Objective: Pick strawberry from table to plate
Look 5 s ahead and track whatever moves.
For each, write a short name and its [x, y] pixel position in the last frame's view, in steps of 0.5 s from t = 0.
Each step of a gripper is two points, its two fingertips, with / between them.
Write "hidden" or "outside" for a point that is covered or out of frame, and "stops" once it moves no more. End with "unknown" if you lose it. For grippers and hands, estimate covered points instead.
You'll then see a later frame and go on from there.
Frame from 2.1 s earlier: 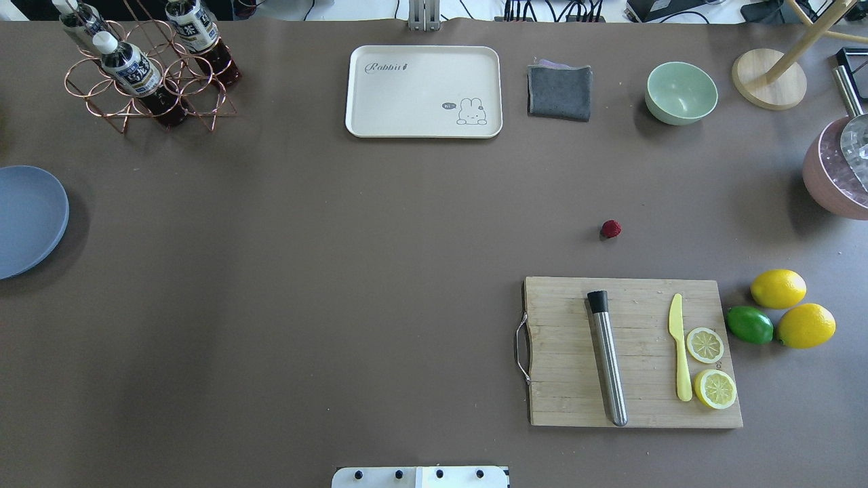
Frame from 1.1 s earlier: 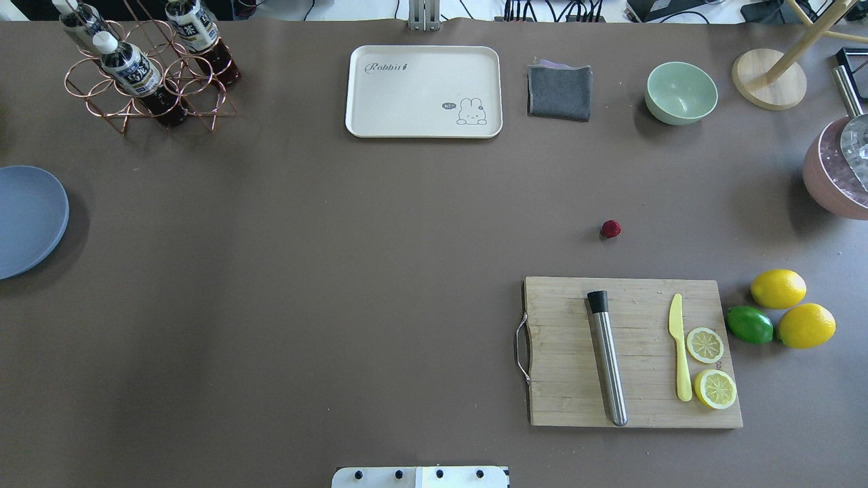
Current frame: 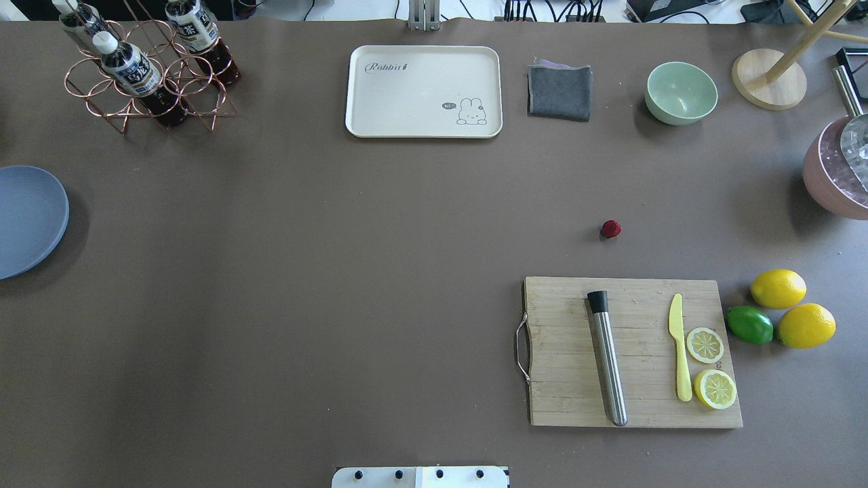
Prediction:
robot's right gripper: outside outside outside outside outside outside [865, 142]/outside [794, 139]/[843, 138] [752, 146]/[799, 147] [744, 147]/[792, 149] [743, 148]/[793, 149]

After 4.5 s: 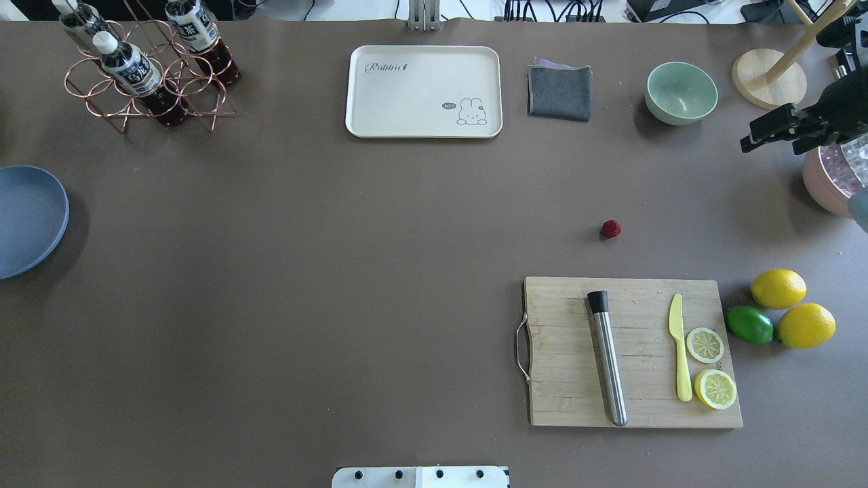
blue plate: [3, 224] [3, 224] [3, 223] [12, 217] [21, 210] [40, 180] [124, 184] [252, 192] [355, 218] [418, 247] [436, 261]
robot's left gripper: outside outside outside outside outside outside [63, 189]/[65, 188] [184, 201]/[186, 200] [307, 229]/[309, 229] [363, 259]/[365, 259] [376, 272]/[377, 271]
robot's right gripper: [744, 147]/[792, 149] [743, 148]/[793, 149] [743, 148]/[792, 149] [743, 148]/[792, 149] [746, 150]/[796, 151] [748, 150]/[797, 151] [739, 152]/[790, 153] [693, 165]/[743, 170] [646, 179]/[696, 187] [630, 198]/[679, 204] [614, 210]/[663, 214]

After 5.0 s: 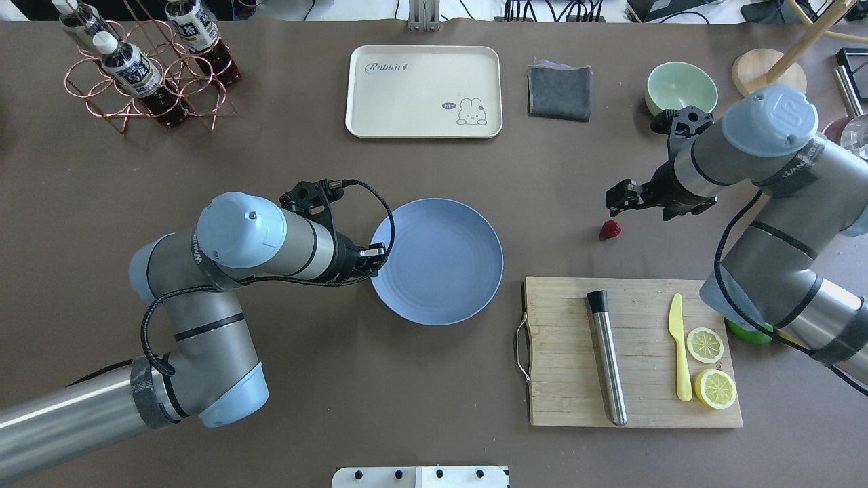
red strawberry: [610, 229] [610, 229] [610, 229] [610, 229] [610, 227] [597, 223] [548, 227] [499, 231] [454, 245] hidden hidden
robot's left gripper: [375, 272]/[377, 271] [365, 276]/[367, 275] [340, 269]/[372, 261] [326, 265]/[371, 254] [323, 263]/[369, 251] [319, 254]/[365, 241] [274, 213]/[320, 206] [178, 163]/[225, 170] [99, 162]/[148, 165] [41, 173]/[89, 178] [24, 173]/[73, 177]
robot's right gripper: [613, 211]/[662, 214] [601, 220]/[649, 223] [595, 226]/[642, 228] [588, 224]/[635, 226] [594, 223]/[630, 225] [596, 212]/[613, 214] [569, 189]/[586, 190] [503, 207]/[520, 208] [439, 244]/[458, 244] [417, 257]/[435, 257] [410, 270]/[428, 269]

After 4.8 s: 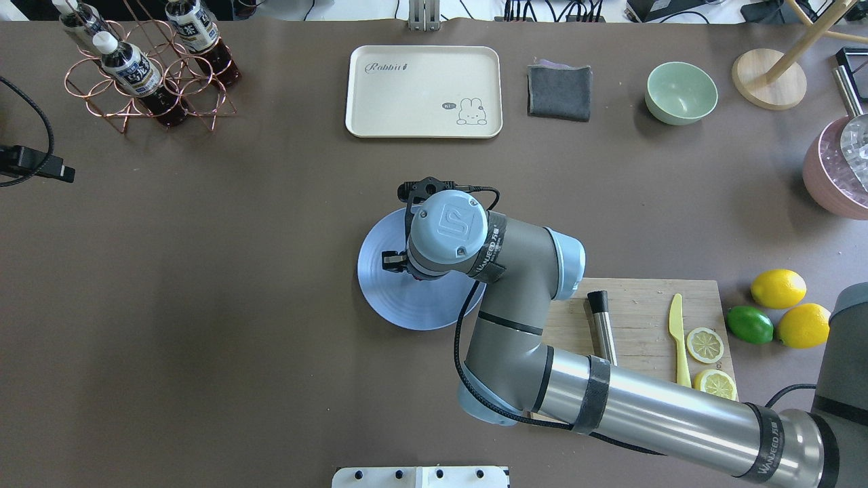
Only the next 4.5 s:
robot's left gripper: [28, 173]/[77, 178] [23, 173]/[72, 177] [21, 173]/[69, 177] outside/[5, 171] outside outside outside outside outside outside
robot's right gripper: [411, 266]/[429, 265] [411, 270]/[430, 269] [395, 257]/[446, 255] [490, 191]/[544, 189] [669, 145]/[720, 134] [843, 125]/outside outside outside outside outside

